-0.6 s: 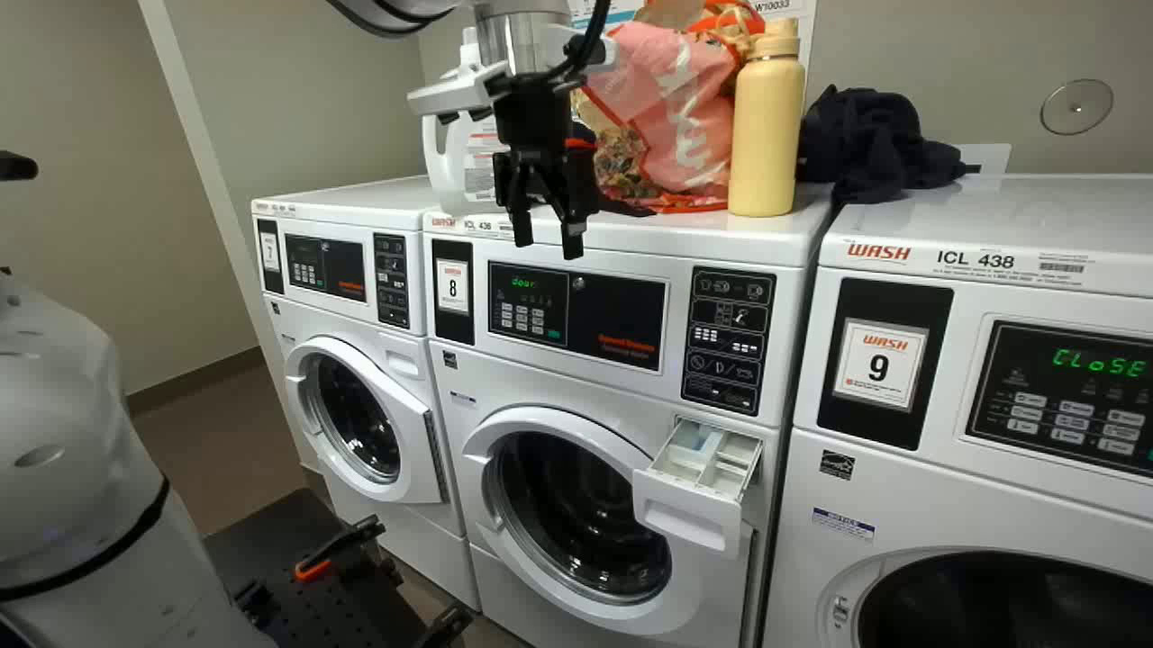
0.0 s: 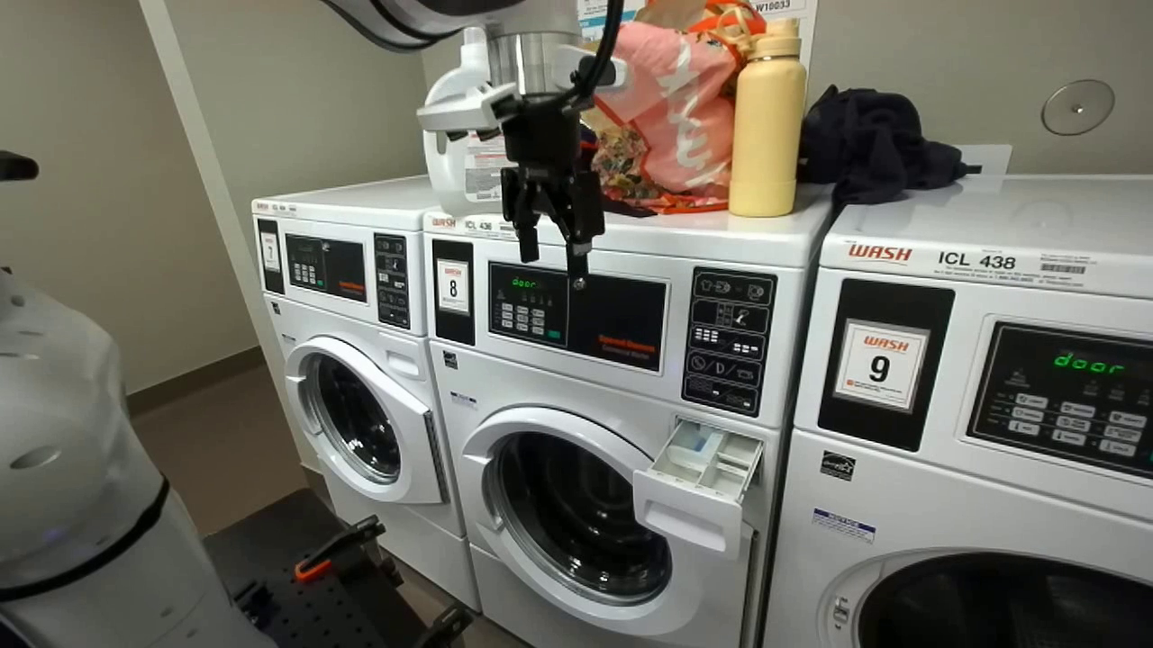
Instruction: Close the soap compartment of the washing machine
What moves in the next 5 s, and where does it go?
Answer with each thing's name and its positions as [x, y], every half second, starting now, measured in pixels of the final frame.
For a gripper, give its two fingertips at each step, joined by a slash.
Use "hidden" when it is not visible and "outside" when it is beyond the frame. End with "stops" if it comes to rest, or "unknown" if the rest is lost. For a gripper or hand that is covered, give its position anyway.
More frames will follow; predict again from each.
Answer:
white soap drawer: [699, 482] [699, 482] [699, 482] [699, 482] [699, 482] [700, 480] [704, 475] [707, 470] [713, 462] [719, 453] [721, 450]
gripper: [579, 274]/[533, 260] [609, 373]/[576, 336] [613, 439]/[598, 390] [597, 493]/[596, 438] [585, 525]/[597, 467] [597, 552]/[617, 493] [606, 564]/[630, 507] [618, 551]/[641, 498] [643, 526]/[662, 477] [655, 503]/[671, 458] [664, 498]/[680, 453]

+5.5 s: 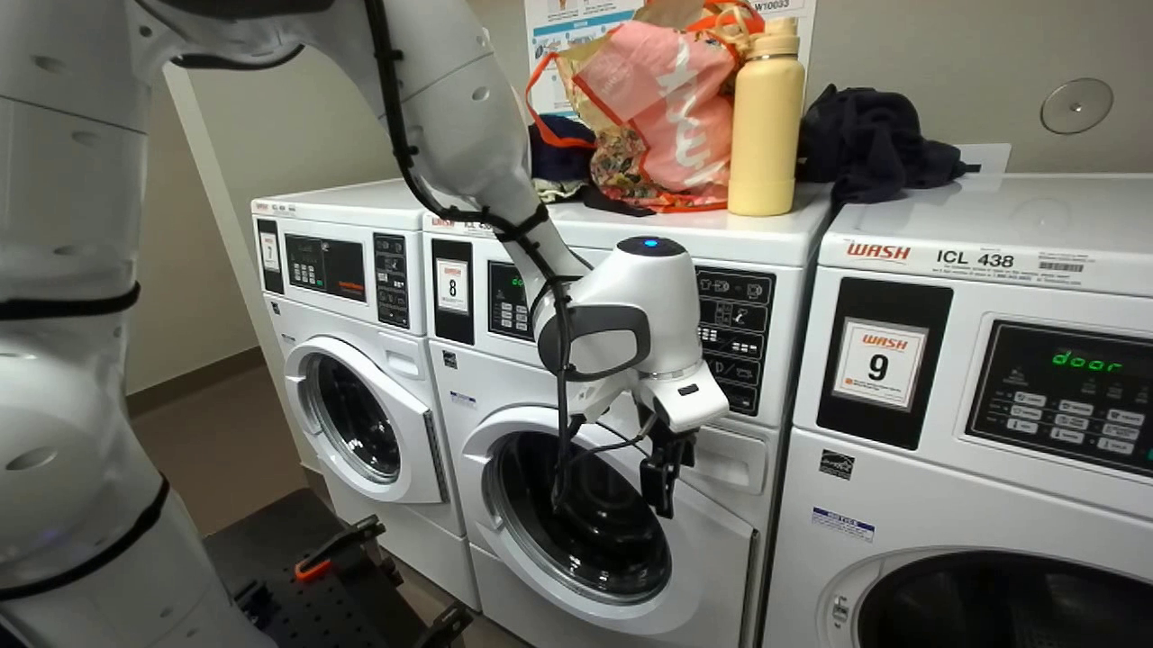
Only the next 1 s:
gripper: [668, 513]/[686, 465] [655, 491]/[671, 441] [616, 391]/[619, 355]

